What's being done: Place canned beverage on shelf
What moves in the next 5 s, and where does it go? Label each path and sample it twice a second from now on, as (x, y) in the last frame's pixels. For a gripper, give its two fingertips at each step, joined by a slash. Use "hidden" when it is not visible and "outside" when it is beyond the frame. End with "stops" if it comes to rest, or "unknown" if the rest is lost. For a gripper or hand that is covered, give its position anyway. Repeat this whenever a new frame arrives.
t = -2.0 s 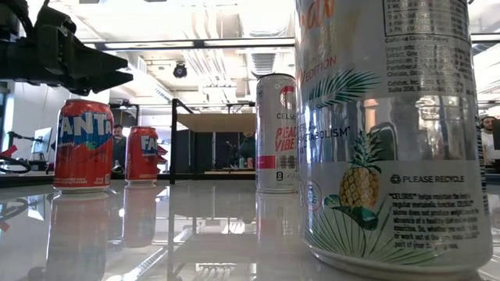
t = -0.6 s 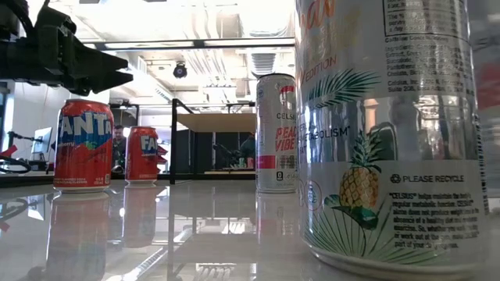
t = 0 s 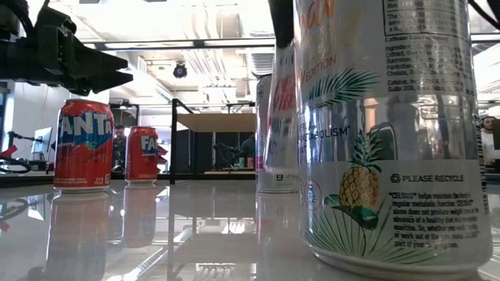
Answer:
white Celsius Peach Vibe can: (295, 106) (292, 103) (303, 111) (304, 117) (301, 120) (299, 122) stops
robot's right gripper: (283, 48)/(319, 63) (280, 59)/(300, 73) (295, 78)/(306, 88) (292, 76)/(310, 88) (283, 79)/(308, 93) (281, 82)/(311, 95) (280, 79)/(317, 92) (261, 49)/(309, 71) (276, 15)/(328, 37) (317, 62)/(367, 68) (304, 88)/(353, 91)

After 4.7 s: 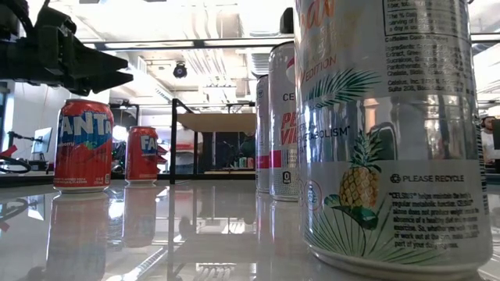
white Celsius Peach Vibe can: (277, 133) (277, 133) (275, 133) (273, 133) (270, 133) stops
robot's right gripper: (316, 85)/(365, 87) (292, 94)/(341, 100) (293, 109)/(344, 111) (297, 110)/(350, 111) (295, 110)/(349, 111) (293, 114)/(345, 115) (289, 113)/(342, 114) (295, 104)/(346, 105) (297, 115)/(348, 117) (298, 120)/(351, 129) (297, 122)/(350, 132)

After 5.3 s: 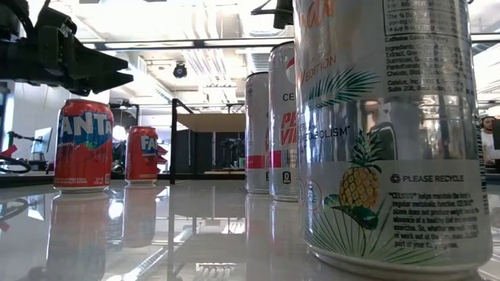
robot's right gripper: (302, 122)/(346, 131) (309, 124)/(349, 131) (321, 128)/(357, 132) (321, 121)/(357, 125) (319, 111)/(355, 116) (321, 127)/(357, 130) (320, 126)/(358, 130) (318, 123)/(354, 127) (316, 122)/(351, 127) (316, 105)/(350, 110) (314, 72)/(346, 75)

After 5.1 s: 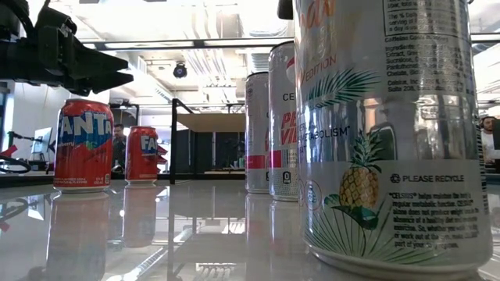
robot's right gripper: (313, 70)/(344, 73) (320, 50)/(347, 54) (324, 55)/(348, 56) (311, 71)/(333, 72) (310, 84)/(331, 86) (312, 87)/(332, 89) (311, 88)/(331, 90) (311, 89)/(330, 91) (308, 92)/(330, 94) (312, 91)/(338, 93) (313, 81)/(341, 85)

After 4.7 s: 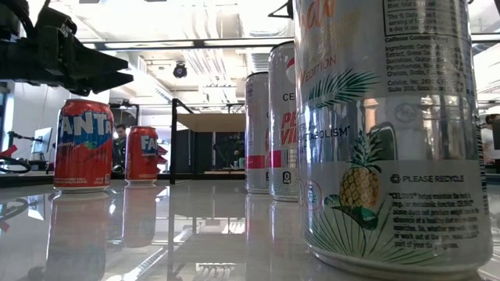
robot's right gripper: (313, 86)/(340, 88) (317, 75)/(347, 80) (291, 58)/(324, 70) (253, 70)/(287, 84) (249, 100)/(285, 109) (249, 115)/(286, 122) (252, 120)/(279, 124) (263, 67)/(290, 73) (271, 41)/(294, 47) (279, 63)/(300, 67) (278, 76)/(298, 79)

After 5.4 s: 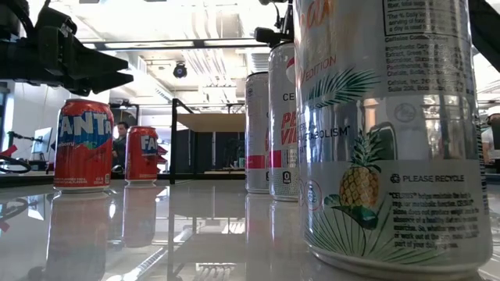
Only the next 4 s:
robot's right gripper: (280, 76)/(299, 79) (279, 76)/(300, 79) (280, 77)/(309, 80) (275, 64)/(307, 67) (275, 82)/(308, 83) (278, 84)/(311, 85) (276, 86)/(308, 87) (275, 87)/(306, 87) (276, 87)/(302, 88)

